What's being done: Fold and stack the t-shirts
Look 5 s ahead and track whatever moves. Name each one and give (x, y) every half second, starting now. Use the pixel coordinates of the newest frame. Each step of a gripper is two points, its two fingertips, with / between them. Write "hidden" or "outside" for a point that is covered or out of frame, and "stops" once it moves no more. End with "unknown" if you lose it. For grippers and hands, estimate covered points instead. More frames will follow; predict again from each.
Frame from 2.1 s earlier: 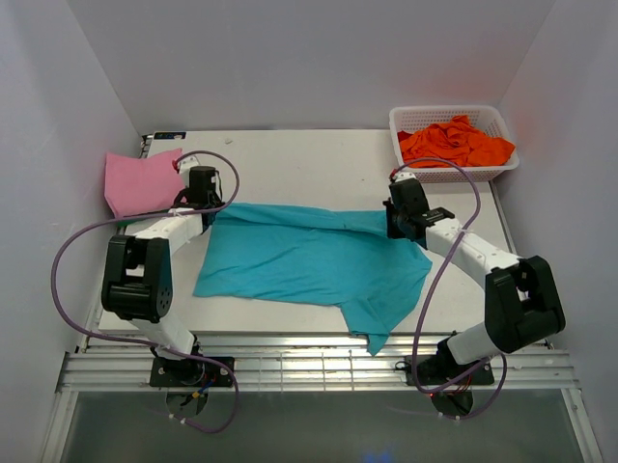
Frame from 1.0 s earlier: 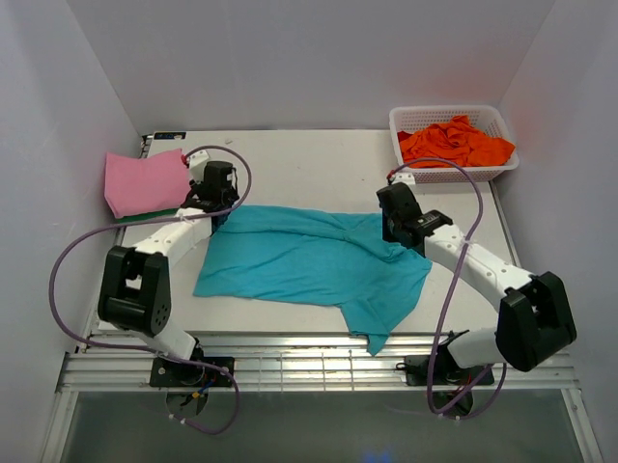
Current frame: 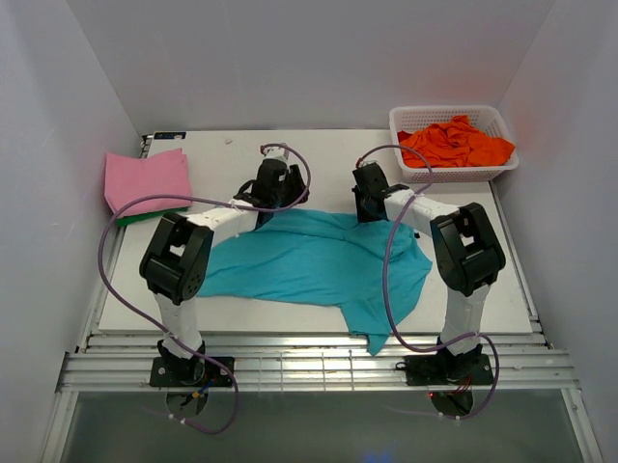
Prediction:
robot's left gripper: (294, 193)/(308, 191) (310, 204)/(324, 203) (316, 214)/(330, 214) (314, 221)/(329, 220) (306, 222)/(321, 221) (286, 221)/(299, 220) (264, 215)/(277, 213) (253, 236)/(266, 234) (244, 235)/(258, 232) (256, 230)/(268, 227) (256, 247)/(268, 244)
robot's right gripper: (363, 217)/(368, 217) (366, 223)/(366, 223) (364, 231)/(364, 231) (359, 257)/(359, 257) (358, 265)/(368, 263) (350, 240)/(350, 240) (334, 230)/(334, 230) (330, 231)/(330, 231) (326, 227)/(326, 227) stops

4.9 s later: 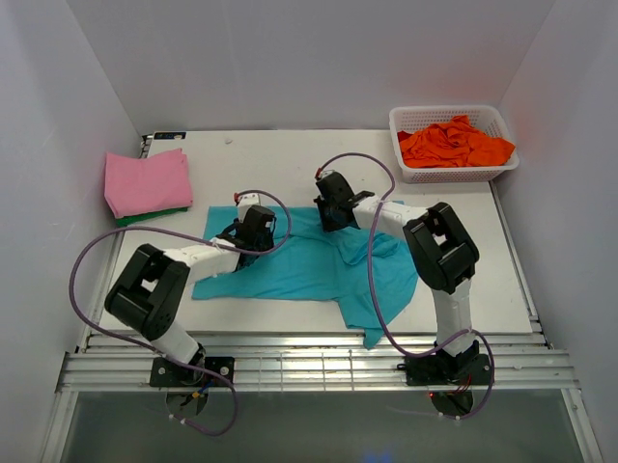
robot's left gripper: (255, 242)/(267, 239) (257, 246)/(270, 243) (280, 222)/(292, 220) (294, 227)/(305, 227) (295, 243)/(307, 242) (276, 229)/(289, 227) (249, 222)/(261, 219) (239, 222)/(249, 218) (239, 212)/(249, 208) (265, 200)/(276, 197) (331, 207)/(343, 208)
robot's right gripper: (327, 226)/(327, 226) (325, 224)/(325, 224) (325, 224)/(325, 224) (325, 224)/(325, 224) (325, 224)/(325, 224) (324, 223)/(324, 223) (325, 224)/(325, 224) (326, 224)/(326, 224) (332, 224)/(332, 224) (366, 204)/(368, 204) (391, 208)/(392, 207)

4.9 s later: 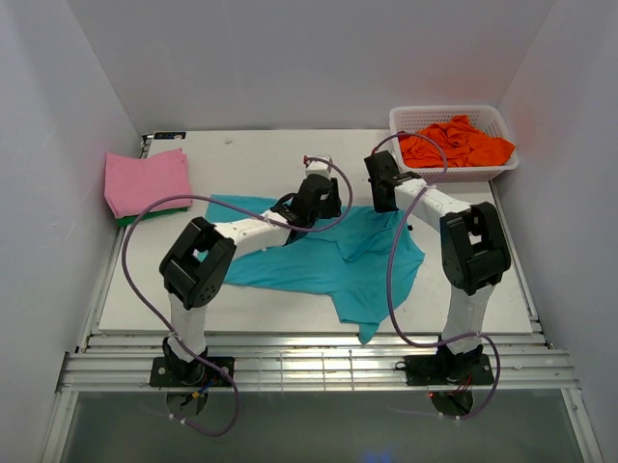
teal t-shirt: (318, 254) (318, 254) (318, 254) (318, 254) (318, 254) (318, 253) (318, 252) (318, 250) (318, 247) (310, 245) (306, 244)
robot's left gripper: (327, 201)/(339, 202) (333, 218)/(345, 219) (333, 219)/(345, 220) (333, 219)/(345, 220) (333, 219)/(345, 220) (331, 220)/(343, 221) (326, 221)/(337, 222) (310, 216)/(321, 215) (299, 213)/(309, 211) (287, 210)/(298, 208) (281, 210)/(292, 207)
robot's right gripper: (387, 208)/(388, 208) (398, 197)/(399, 196) (400, 201)/(403, 200) (395, 198)/(400, 198) (394, 198)/(399, 197) (398, 202)/(399, 202) (407, 202)/(407, 202) (414, 196)/(414, 196) (416, 189)/(416, 189) (431, 180)/(432, 180) (422, 185)/(424, 186)

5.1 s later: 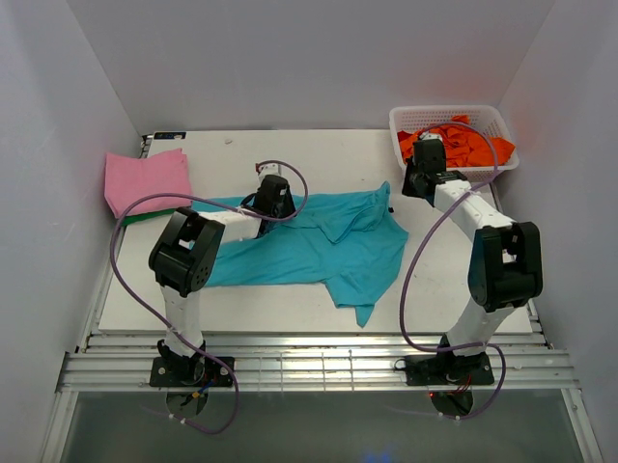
robot's left gripper: (281, 209)/(292, 207) (282, 211)/(293, 209) (281, 211)/(292, 209) (279, 212)/(290, 210) (280, 206)/(296, 204) (324, 210)/(342, 212) (323, 227)/(340, 228) (319, 238)/(336, 239) (326, 243)/(343, 244) (330, 241)/(346, 242) (332, 239)/(347, 240)
robot's right gripper: (408, 189)/(411, 189) (373, 180)/(375, 180) (382, 193)/(385, 193) (391, 194)/(394, 194) (376, 207)/(381, 207) (372, 212)/(378, 212) (371, 210)/(371, 210) (366, 221)/(366, 221) (370, 244)/(371, 244) (371, 254)/(373, 254) (372, 257)/(373, 256)

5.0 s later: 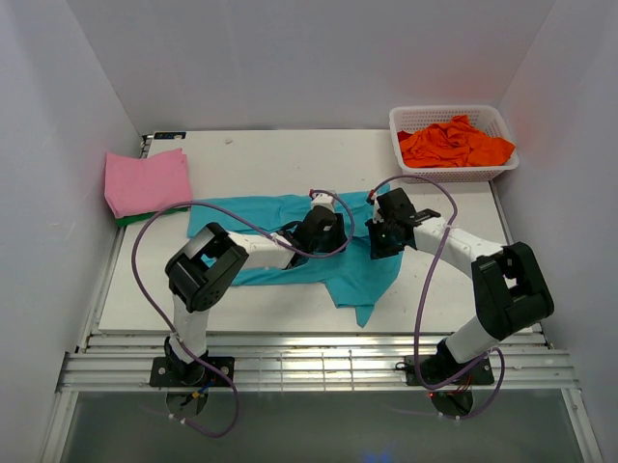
robot's left gripper: (332, 239)/(347, 240) (335, 240)/(338, 241) (330, 241)/(339, 242) (332, 241)/(338, 242) (335, 240)/(337, 240) (329, 241)/(331, 242) (326, 242)/(329, 243) (323, 241)/(335, 243) stops

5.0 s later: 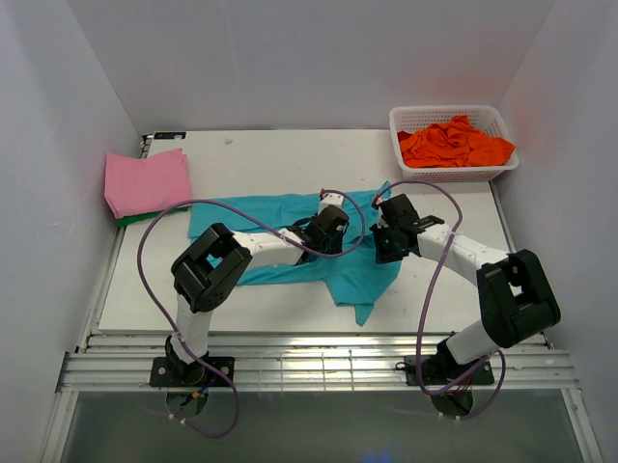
robot's left gripper: (330, 241)/(339, 243) (334, 242)/(334, 242) (331, 240)/(331, 240) (323, 244)/(323, 244) (319, 241)/(325, 242) (303, 226)/(326, 227) (229, 270)/(252, 262) (219, 267)/(241, 257) (208, 276)/(230, 263) stops
robot's right gripper: (377, 261)/(378, 261) (377, 261)/(378, 261) (378, 262)/(379, 262) (378, 262)/(379, 262) (376, 262)/(379, 262) (369, 260)/(374, 259) (358, 299)/(364, 297) (361, 307)/(367, 306) (363, 321)/(369, 319) (351, 312)/(357, 311) (338, 302)/(344, 300)

